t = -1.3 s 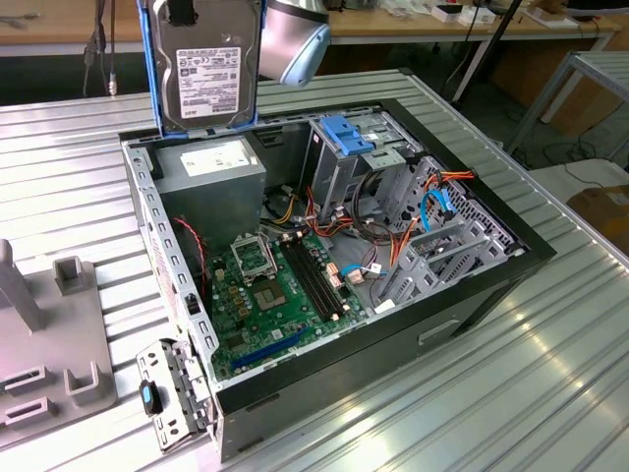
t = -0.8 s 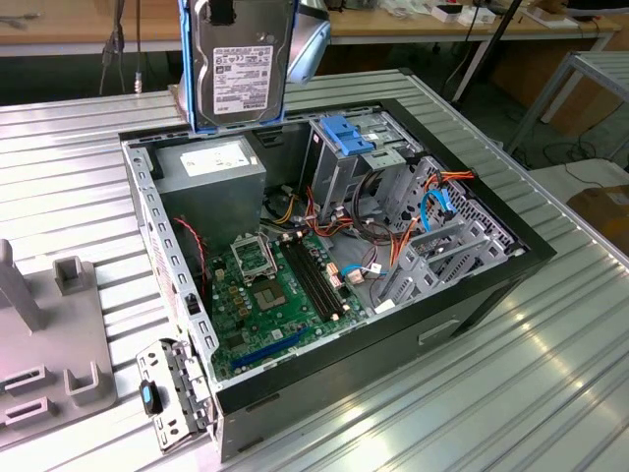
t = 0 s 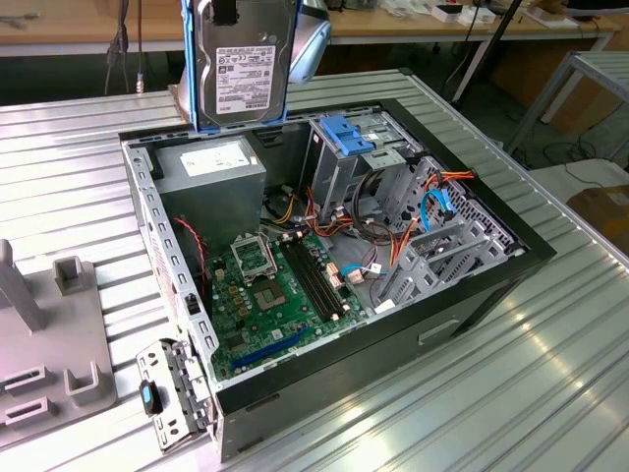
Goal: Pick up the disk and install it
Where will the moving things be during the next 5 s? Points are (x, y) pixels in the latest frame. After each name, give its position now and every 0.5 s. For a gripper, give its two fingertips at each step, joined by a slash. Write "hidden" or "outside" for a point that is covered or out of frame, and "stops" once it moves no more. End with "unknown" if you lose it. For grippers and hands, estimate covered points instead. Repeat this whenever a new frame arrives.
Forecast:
hard disk in blue caddy: (242, 52) (243, 53) (246, 57) (251, 65) (256, 71) (261, 78) (266, 85) (271, 90) (274, 90) (277, 90) (280, 90)
gripper: (217, 11)/(226, 24) (218, 11)/(226, 24) (220, 15)/(230, 28) (226, 21)/(235, 35) (230, 27)/(240, 41) (236, 34)/(246, 49) (241, 41)/(252, 56) (245, 45)/(256, 62) stops

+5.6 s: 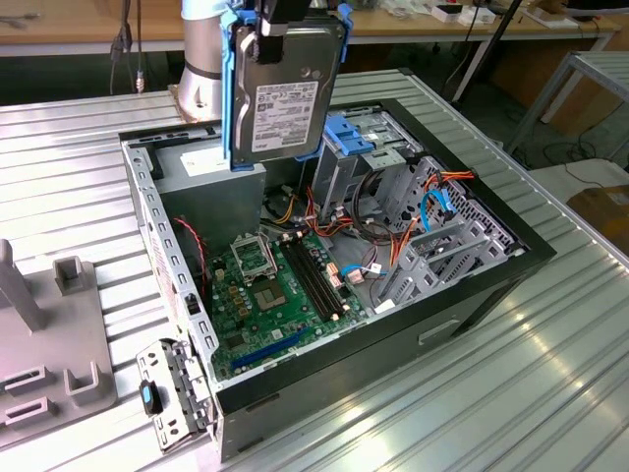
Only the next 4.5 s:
hard disk in blue caddy: (283, 90) (306, 89) (329, 87) (352, 86) (360, 100) (363, 118) (367, 135) (372, 149) (383, 148) (394, 147)
gripper: (266, 45)/(278, 60) (311, 43)/(323, 58) (337, 42)/(350, 56) (339, 44)/(352, 58) (342, 57)/(356, 72) (342, 76)/(355, 91) (345, 97)/(358, 112) (358, 112)/(371, 129) (368, 111)/(382, 128) (381, 109)/(395, 125)

